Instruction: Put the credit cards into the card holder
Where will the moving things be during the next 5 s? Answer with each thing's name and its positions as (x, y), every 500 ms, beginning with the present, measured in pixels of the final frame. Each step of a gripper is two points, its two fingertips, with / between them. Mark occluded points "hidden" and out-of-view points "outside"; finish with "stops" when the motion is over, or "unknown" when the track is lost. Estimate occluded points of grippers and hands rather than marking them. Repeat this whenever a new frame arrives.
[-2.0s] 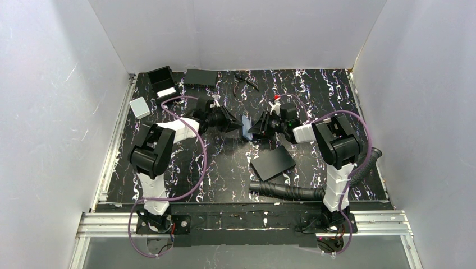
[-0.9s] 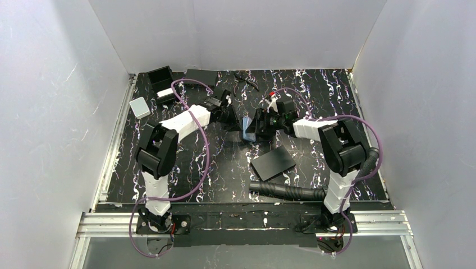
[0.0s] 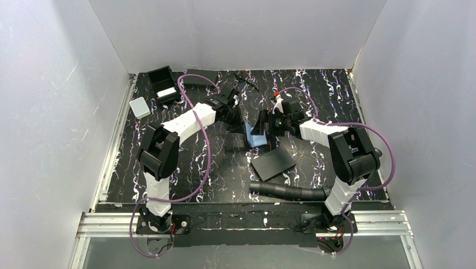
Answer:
robot's left gripper: (246, 132)/(246, 132) (246, 131)/(246, 131) (246, 132)/(246, 132) (246, 132)/(246, 132) (242, 135)/(244, 135) (234, 136)/(246, 133) (236, 143)/(239, 143) stops
robot's right gripper: (251, 132)/(266, 133) (250, 129)/(263, 131) (248, 133)/(261, 134) (252, 134)/(259, 134) (251, 136)/(254, 136) (252, 136)/(252, 136) (250, 136)/(253, 136) (249, 139)/(262, 138) (244, 138)/(259, 135) (245, 135)/(259, 133) (237, 129)/(248, 129)

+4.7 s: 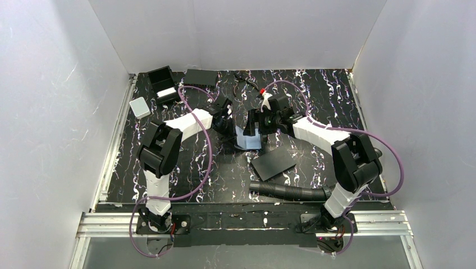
robot's right gripper: (244, 133)/(258, 131) (236, 131)/(247, 131) (235, 130)/(246, 131) (233, 123)/(246, 124) (235, 128)/(242, 128) (243, 126)/(245, 126) (241, 130)/(244, 130) (243, 132)/(245, 132) stops

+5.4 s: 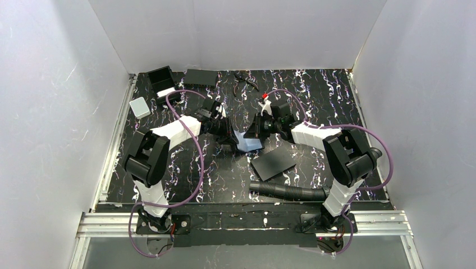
robot's left gripper: (236, 143)/(238, 142) (237, 143)/(237, 143) (232, 147)/(233, 147) (228, 151)/(229, 151) (223, 150)/(225, 149) (229, 150)/(229, 150) (221, 150)/(227, 149) (168, 129)/(181, 115) (148, 109)/(159, 96) (145, 91)/(163, 89) (139, 94)/(154, 89)
robot's right gripper: (244, 136)/(245, 136) (242, 141)/(248, 141) (241, 144)/(246, 144) (241, 145)/(244, 145) (240, 145)/(244, 145) (238, 143)/(240, 144) (247, 138)/(253, 139) (249, 134)/(259, 134) (249, 135)/(260, 134) (249, 139)/(259, 138) (250, 142)/(260, 141)

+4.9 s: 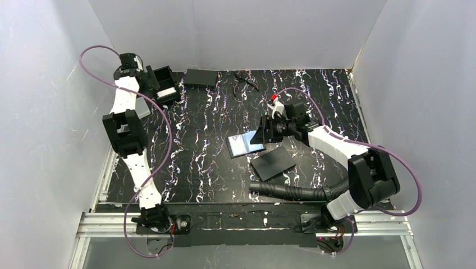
black box with white cards: (164, 85) (164, 85) (164, 85) (164, 85) (164, 85) (164, 85) (167, 90) (173, 107) (176, 114) (178, 119) (178, 122)
robot's left gripper: (140, 94)/(156, 89) (145, 95)/(156, 90) (148, 92)/(157, 89) (150, 93)/(155, 91) (152, 92)/(153, 92) (152, 93)/(154, 92) (155, 97)/(156, 97) (162, 116)/(163, 116) (166, 128)/(167, 128) (152, 123)/(173, 118) (176, 111)/(193, 116)

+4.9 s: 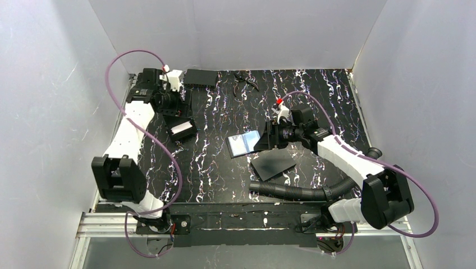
black box with white cards: (178, 122) (178, 122) (178, 122) (178, 122) (179, 122) (181, 120) (181, 119) (181, 118) (181, 117) (183, 116) (186, 115)
robot's left gripper: (173, 109)/(191, 114) (179, 117)/(195, 123) (179, 120)/(195, 126) (182, 123)/(197, 129) (186, 115)/(201, 120) (190, 113)/(205, 116) (188, 112)/(203, 112) (156, 124)/(174, 115) (167, 142)/(181, 130) (175, 134)/(190, 124) (193, 127)/(208, 119)

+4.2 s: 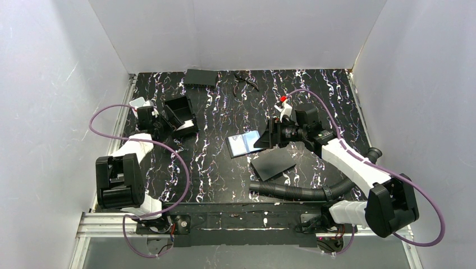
black box with white cards: (181, 117) (184, 116) (187, 115) (191, 114) (193, 114) (193, 114) (193, 114) (194, 115) (194, 115) stops
robot's left gripper: (169, 134)/(184, 123) (184, 131)/(198, 123) (194, 128)/(210, 120) (184, 96)/(202, 98) (189, 107)/(205, 111) (196, 108)/(208, 110) (199, 111)/(208, 113) (201, 114)/(207, 115) (202, 113)/(207, 114) (204, 115)/(212, 117) (205, 116)/(211, 118)

